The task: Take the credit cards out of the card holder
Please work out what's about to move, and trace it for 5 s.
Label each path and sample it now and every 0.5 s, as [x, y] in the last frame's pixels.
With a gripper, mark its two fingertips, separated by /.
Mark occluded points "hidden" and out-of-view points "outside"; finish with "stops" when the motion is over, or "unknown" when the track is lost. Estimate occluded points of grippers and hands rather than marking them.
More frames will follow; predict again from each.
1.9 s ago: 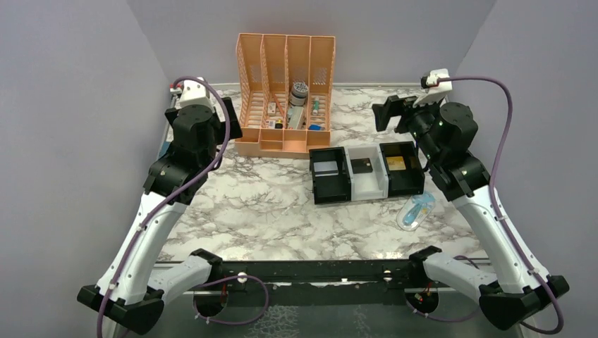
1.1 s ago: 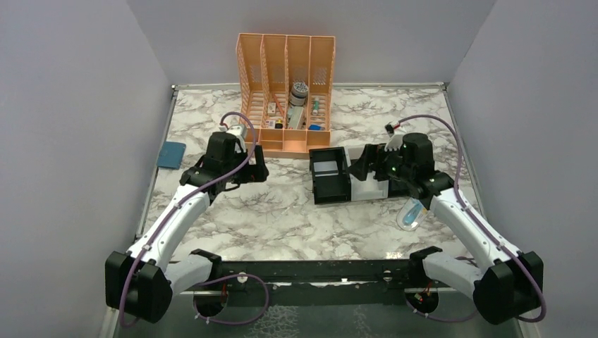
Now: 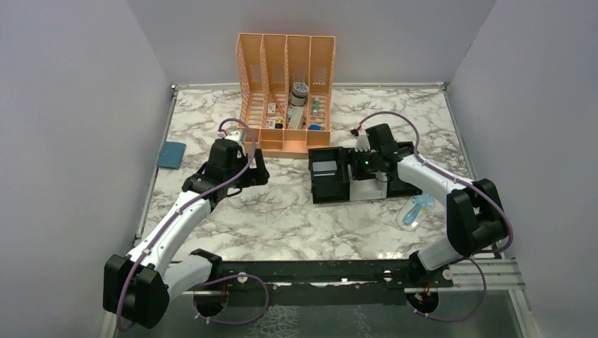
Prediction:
blue card holder: [171, 155] [171, 155] [171, 155] [171, 155] [171, 155] [171, 155] hidden hidden [174, 158] [186, 169] [198, 186]
black and white three-bin tray: [365, 173] [350, 175] [336, 178] [341, 174] [338, 168] stops
robot's left gripper: [242, 176]/[268, 174] [240, 177]/[266, 174] [239, 177]/[265, 174] [239, 178]/[265, 174] [239, 178]/[265, 175] [225, 168]/[251, 162] [182, 146]/[206, 134] [167, 136]/[192, 129] [152, 148]/[175, 141] [175, 157]/[188, 151] [215, 175]/[226, 170]
robot's right gripper: [333, 181]/[350, 179] [317, 185]/[335, 180] [306, 192]/[322, 184] [315, 185]/[328, 177] [314, 178]/[325, 172] [308, 179]/[326, 169] [309, 167]/[331, 155] [318, 168]/[343, 157] [321, 168]/[346, 158] [323, 172]/[348, 162] [325, 186]/[350, 178]

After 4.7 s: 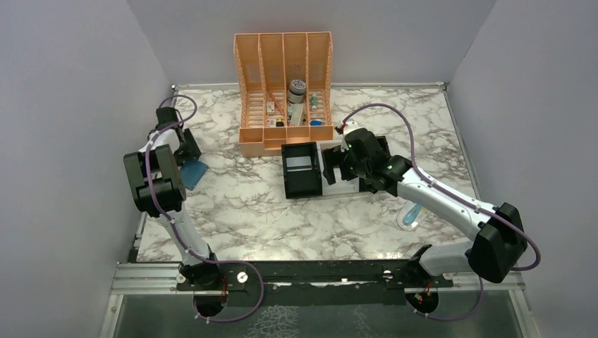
blue card holder: [191, 173] [201, 193] [212, 214] [212, 215] [225, 208] [253, 201] [252, 201] [255, 203] [262, 208] [281, 225] [288, 233]
robot's left gripper: [184, 163]/[197, 157] [226, 186]/[238, 180] [201, 195]/[220, 176] [197, 223]/[213, 201] [214, 211]/[226, 197] [257, 217]/[269, 208] [239, 203]/[262, 190] [232, 187]/[255, 180] [250, 196]/[262, 192] [270, 210]/[281, 207] [279, 216]/[291, 213]
robot's right gripper: [324, 173]/[350, 164] [325, 193]/[348, 186] [318, 202]/[337, 194] [320, 204]/[339, 195] [324, 199]/[345, 191] [337, 182]/[363, 182] [343, 178]/[369, 180] [342, 178]/[369, 180] [360, 176]/[386, 184] [380, 187]/[402, 204] [390, 194]/[409, 216]

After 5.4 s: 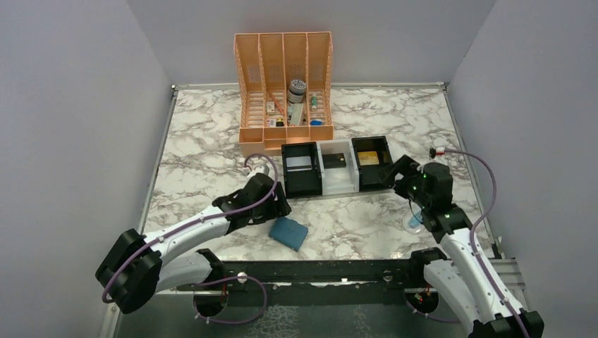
blue card holder: [289, 233] [289, 233] [289, 233] [287, 233] [293, 225] [322, 212] [330, 211] [324, 216] [319, 221] stops
robot's left gripper: [272, 213]/[290, 209] [264, 219]/[282, 214] [268, 226]/[282, 222] [272, 227]/[282, 225] [270, 224]/[287, 221] [265, 216]/[286, 211] [258, 215]/[279, 208] [250, 215]/[271, 206] [264, 210]/[286, 205] [278, 209]/[300, 206] [279, 208]/[300, 205]
robot's right gripper: [377, 171]/[395, 182] [315, 226]/[324, 222] [302, 236]/[311, 234] [301, 232]/[305, 232] [307, 222]/[308, 222] [341, 203]/[342, 203] [333, 219]/[335, 218] [313, 235]/[326, 222] [356, 168]/[376, 169] [377, 154]/[397, 161] [364, 153]/[383, 159]

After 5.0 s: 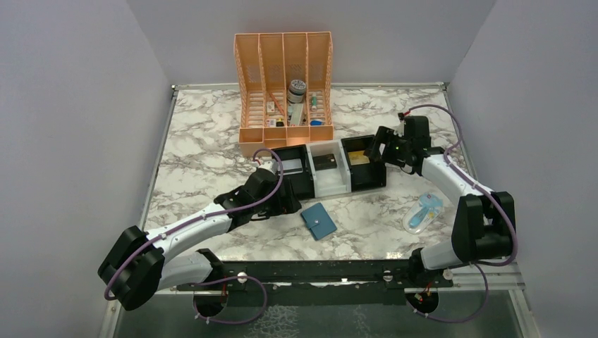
robot's left gripper: [279, 208]/[300, 205] [277, 206]/[298, 203] [289, 204]/[306, 202] [299, 221]/[314, 222] [308, 221]/[319, 223] [307, 222]/[316, 224] [304, 222]/[319, 225] [311, 218]/[323, 221] [312, 219]/[318, 220] [308, 218]/[314, 219] [294, 220]/[303, 221]
robot's right gripper: [364, 153]/[382, 159] [358, 159]/[375, 165] [364, 162]/[377, 162] [343, 203]/[348, 202] [333, 218]/[339, 216] [328, 222]/[333, 221] stops

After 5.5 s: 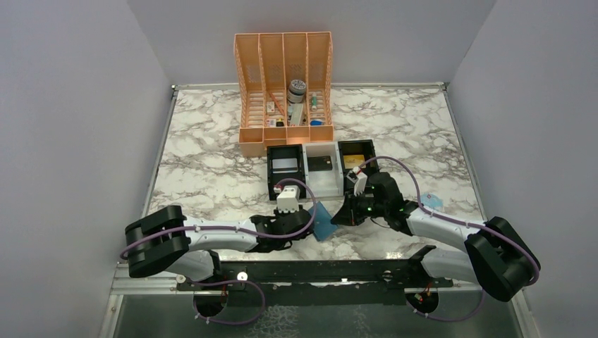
blue card holder: [321, 221] [325, 224] [328, 228] [329, 230] [323, 231] [320, 232] stops
robot's left gripper: [298, 225]/[304, 225] [304, 221]/[305, 221] [312, 217]/[312, 218] [330, 217]/[331, 218] [293, 226]/[293, 227] [289, 229]/[290, 229] stops
robot's right gripper: [332, 221]/[333, 220] [331, 222]/[335, 220] [331, 218]/[339, 215] [339, 204]/[350, 201] [336, 206]/[345, 202] [333, 215]/[340, 211] [327, 219]/[333, 217] stops

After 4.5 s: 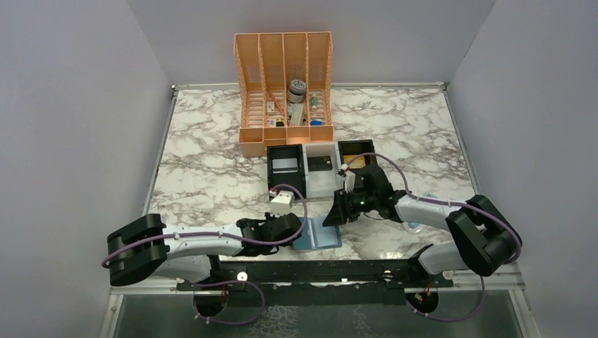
robot's left gripper: [289, 231]/[289, 232] [290, 231]/[290, 232] [289, 231]/[290, 231] [289, 232]/[289, 232] [289, 232]/[289, 232] [293, 230]/[294, 231] [292, 229]/[295, 230] [275, 220]/[296, 222] [286, 210]/[310, 215] [299, 221]/[306, 223] [299, 225]/[302, 226]
robot's right gripper: [323, 224]/[328, 222] [325, 222]/[332, 220] [326, 224]/[332, 223] [327, 223]/[333, 221] [325, 225]/[331, 224] [326, 222]/[331, 220] [330, 217]/[339, 215] [324, 222]/[328, 221] [329, 204]/[334, 203] [335, 213]/[341, 212] [332, 225]/[338, 224]

